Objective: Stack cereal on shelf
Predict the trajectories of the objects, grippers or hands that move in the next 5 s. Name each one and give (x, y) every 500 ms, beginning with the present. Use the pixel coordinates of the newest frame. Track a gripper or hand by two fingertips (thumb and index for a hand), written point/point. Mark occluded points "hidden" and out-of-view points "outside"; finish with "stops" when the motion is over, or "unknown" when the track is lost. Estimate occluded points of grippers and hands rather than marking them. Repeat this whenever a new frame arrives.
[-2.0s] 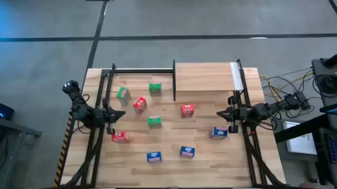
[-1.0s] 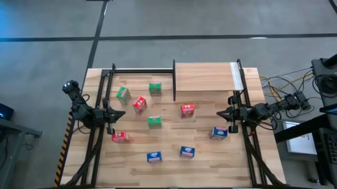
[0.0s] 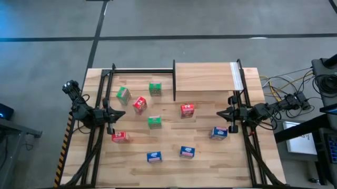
passerby's right hand: outside outside outside outside (45, 93)/(51, 98) (68, 62)/(73, 67) (27, 17)/(31, 22) outside outside outside outside
robot's left gripper: (125, 113)/(125, 113) (125, 113)/(125, 113) (120, 110)/(120, 110) (106, 113)/(106, 113) (111, 109)/(111, 109) (115, 109)/(115, 109) (120, 104)/(120, 104) (135, 103)/(135, 103) (138, 107)/(138, 107) (151, 112)/(151, 112) (149, 107)/(149, 107)
robot's right gripper: (215, 115)/(215, 115) (215, 115)/(215, 115) (220, 110)/(220, 110) (220, 104)/(220, 104) (218, 101)/(218, 101) (210, 99)/(210, 99) (196, 98)/(196, 98) (190, 99)/(190, 99) (187, 98)/(187, 98) (187, 100)/(187, 100) (188, 104)/(189, 98)

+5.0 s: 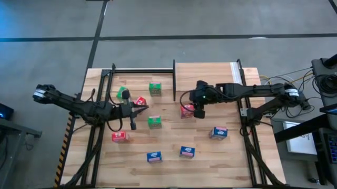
red cereal box: (187, 111) (187, 111) (187, 111) (187, 111) (187, 109) (188, 98) (197, 75) (205, 64) stops
robot's right gripper: (188, 104)/(189, 98) (187, 114)/(186, 104) (186, 114)/(185, 105) (185, 112)/(185, 107) (186, 111)/(186, 105) (187, 101)/(187, 95) (199, 73)/(200, 68) (206, 64)/(206, 59) stops

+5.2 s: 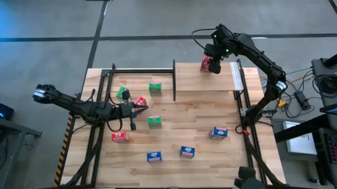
robot's right gripper: (207, 62)/(208, 58) (207, 64)/(208, 57) (208, 59)/(211, 52) (208, 70)/(208, 69) (211, 64)/(211, 64) (212, 64)/(212, 63) (213, 62)/(213, 62) (213, 62)/(213, 62) (213, 62)/(213, 62) (204, 77)/(204, 77) (201, 94)/(201, 94)

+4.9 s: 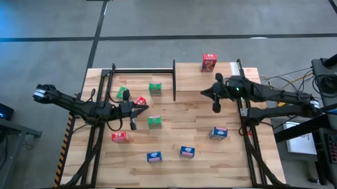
green cereal box: (155, 89) (155, 89) (155, 89) (155, 89) (155, 89) (155, 89) (155, 89) (155, 89) (155, 89) (155, 84) (166, 77)
passerby's left hand: outside outside outside outside outside outside outside outside outside (43, 40)/(51, 48) (9, 82)/(13, 84)
robot's left gripper: (149, 107)/(149, 107) (152, 104)/(152, 104) (155, 95)/(155, 95) (162, 83)/(162, 85) (157, 84)/(158, 91) (155, 81)/(156, 89) (156, 84)/(157, 92) (156, 85)/(157, 92) (156, 86)/(156, 91) (156, 79)/(156, 85) (164, 70)/(165, 76)
robot's right gripper: (201, 93)/(201, 93) (206, 102)/(206, 102) (211, 106)/(211, 106) (219, 106)/(218, 106) stops

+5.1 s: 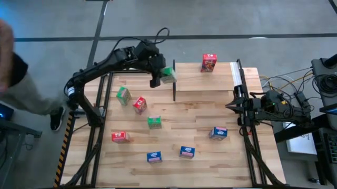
green cereal box: (168, 75) (175, 69) (181, 63) (183, 63) stops
passerby's left hand: (1, 91)/(4, 92) outside outside outside outside outside outside (13, 62)/(18, 59) (28, 78)/(33, 78) (39, 114)/(44, 114) outside
robot's left gripper: (167, 68)/(168, 74) (185, 60)/(186, 66) (182, 55)/(183, 60) (182, 59)/(183, 64) (183, 59)/(184, 66) (181, 57)/(182, 65) (180, 71)/(180, 77) (181, 71)/(181, 73) (181, 68)/(181, 69) (183, 73)/(183, 74) (186, 72)/(186, 74)

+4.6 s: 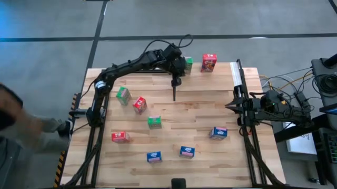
robot's left gripper: (184, 74)/(185, 75) (186, 72)/(186, 73) (188, 70)/(188, 72) (188, 70)/(189, 72) (185, 81)/(185, 82) (188, 75)/(188, 76) (186, 70)/(186, 71) (186, 69)/(186, 71) (186, 69)/(186, 70) (189, 74)/(189, 75) (178, 86)/(178, 88)
robot's right gripper: (220, 107)/(220, 107) (220, 107)/(220, 107) (220, 107)/(220, 107) (220, 107)/(220, 107) (220, 107)/(220, 107) (220, 107)/(220, 107) (220, 107)/(220, 107) (220, 106)/(220, 106) (220, 106)/(220, 106) (219, 104)/(219, 104) (218, 96)/(219, 96)

